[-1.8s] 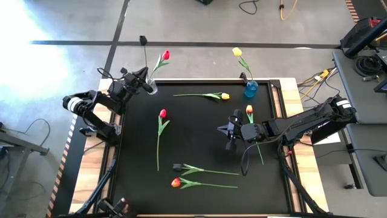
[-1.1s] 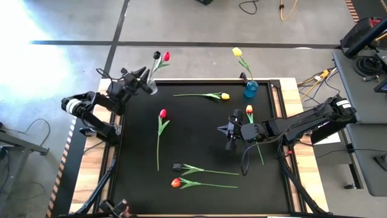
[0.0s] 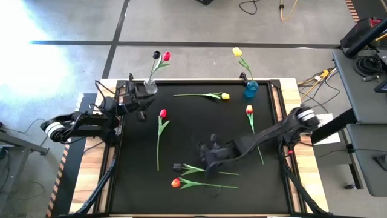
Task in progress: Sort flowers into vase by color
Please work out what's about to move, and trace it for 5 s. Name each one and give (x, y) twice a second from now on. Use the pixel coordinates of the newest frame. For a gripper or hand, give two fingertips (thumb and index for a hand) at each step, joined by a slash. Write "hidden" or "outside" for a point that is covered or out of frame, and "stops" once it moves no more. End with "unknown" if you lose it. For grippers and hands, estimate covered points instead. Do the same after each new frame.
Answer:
orange tulip: (199, 184) (199, 184) (199, 183) (200, 156) (207, 125) (233, 93) (257, 71) (260, 64) (258, 63) (257, 67) (256, 71)
right gripper: (198, 154)/(199, 147) (181, 179)/(183, 170) (184, 185)/(185, 179) (190, 156)/(191, 152) (201, 125)/(202, 122) (229, 91)/(231, 89) (254, 67)/(256, 66) (259, 60)/(261, 59) (257, 59)/(260, 58) (257, 63)/(259, 62) (256, 68)/(258, 67)

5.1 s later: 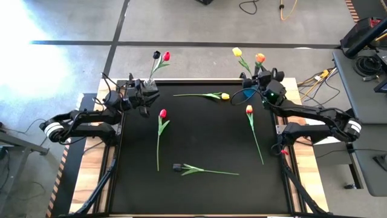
orange tulip: (256, 72) (256, 74) (257, 75) (255, 78) stops
left gripper: (159, 90)/(160, 94) (159, 90)/(160, 94) (159, 91)/(160, 95) (160, 91)/(160, 96) (161, 93)/(161, 97) (164, 97)/(164, 101) (164, 109)/(163, 114) (164, 119)/(161, 125) (164, 122)/(161, 128) (161, 126)/(160, 128) (161, 124)/(160, 127)
right gripper: (256, 69)/(258, 68) (254, 73)/(259, 71) (253, 75)/(260, 73) (251, 78)/(260, 76) (250, 85)/(258, 81) (249, 94)/(256, 90) (245, 104)/(250, 100) (242, 111)/(245, 107) stops

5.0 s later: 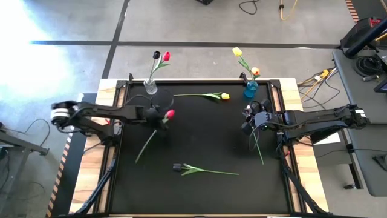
red tulip: (157, 131) (149, 93) (137, 75) (136, 66) (139, 60) (142, 59) (145, 65) (146, 69) stops
left gripper: (161, 124)/(160, 127) (150, 89)/(149, 91) (135, 69)/(135, 72) (134, 61)/(135, 63) (137, 55)/(138, 57) (141, 53)/(142, 56) (144, 60)/(144, 62) (144, 63)/(145, 66) (139, 62)/(145, 67) (139, 68)/(144, 73) (145, 83)/(147, 87)
right gripper: (242, 113)/(244, 109) (241, 112)/(244, 108) (240, 111)/(242, 106) (239, 110)/(242, 106) (239, 110)/(241, 106) (238, 110)/(240, 105) (238, 110)/(240, 105) (237, 110)/(240, 105) (237, 110)/(240, 105) (237, 111)/(239, 106) (232, 116)/(234, 111)
hand on the left: outside outside outside outside outside (118, 206)/(114, 201) (121, 208)/(118, 202) (120, 209)/(115, 203) (115, 212)/(110, 206) (111, 215)/(107, 211) outside

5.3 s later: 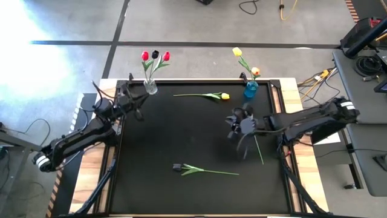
yellow tulip: (206, 96) (206, 96) (206, 96) (206, 96) (206, 96) (206, 96) (206, 96) (206, 96) (206, 95) (205, 95) (215, 87)
left gripper: (148, 93)/(148, 96) (150, 97)/(150, 99) (153, 99)/(153, 101) (165, 103)/(165, 105) (186, 97)/(186, 101) (196, 91)/(195, 98) (196, 90)/(195, 98) (193, 92)/(193, 98) (192, 92)/(192, 97) (191, 93)/(191, 95) (197, 87)/(197, 89)
right gripper: (226, 122)/(227, 117) (205, 116)/(207, 109) (199, 111)/(200, 103) (210, 117)/(212, 111) (226, 124)/(227, 121) stops
hand on the left: outside outside outside outside outside outside (170, 214)/(179, 206) (164, 211)/(174, 202) (160, 212)/(169, 203) (156, 212)/(164, 204) outside

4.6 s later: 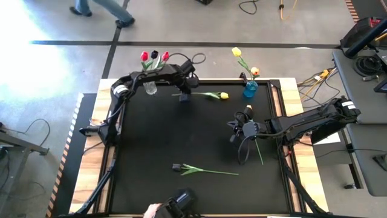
yellow tulip: (205, 95) (218, 85) (230, 84) (238, 78) (240, 82) (238, 81) (240, 81) (245, 79) (256, 72) (263, 63) (269, 56)
left gripper: (190, 93)/(190, 95) (199, 86)/(199, 88) (210, 85)/(209, 87) (220, 81)/(220, 83) (223, 84)/(222, 86) (223, 85)/(222, 87) (223, 84)/(222, 87) (221, 80)/(220, 86) (216, 75)/(215, 83) (209, 73)/(208, 81) (202, 71)/(202, 80)
right gripper: (227, 124)/(228, 122) (226, 123)/(227, 121) (228, 115)/(228, 110) (230, 97)/(235, 91) (233, 86)/(241, 84) (231, 84)/(238, 82) (232, 83)/(234, 81) (239, 80)/(242, 79) (254, 73)/(256, 71) (261, 64)/(264, 63) (267, 56)/(269, 56)
hand on the left: (155, 213)/(163, 205) outside outside outside outside outside outside outside (191, 217)/(200, 216) outside outside

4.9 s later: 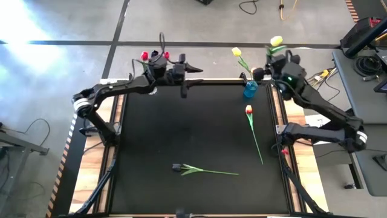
yellow tulip: (269, 56) (267, 55) (265, 54) (262, 56) (262, 56) (262, 56) (259, 58) (253, 61) (251, 63) stops
left gripper: (203, 71)/(203, 80) (197, 70)/(198, 80) (192, 69)/(193, 79) (192, 69)/(193, 79) (192, 69)/(193, 79) (192, 69)/(193, 79) (192, 69)/(193, 79) (192, 69)/(193, 79) (192, 73)/(193, 83) (186, 91)/(186, 97) (177, 105)/(176, 108)
right gripper: (267, 56)/(270, 56) (265, 55)/(267, 55) (263, 55)/(265, 54) (261, 57)/(264, 56) (261, 57)/(264, 56) (260, 57)/(263, 57) (258, 58)/(261, 57) (252, 64)/(260, 59) (253, 70)/(260, 63) (256, 81)/(261, 73) (238, 112)/(241, 105)

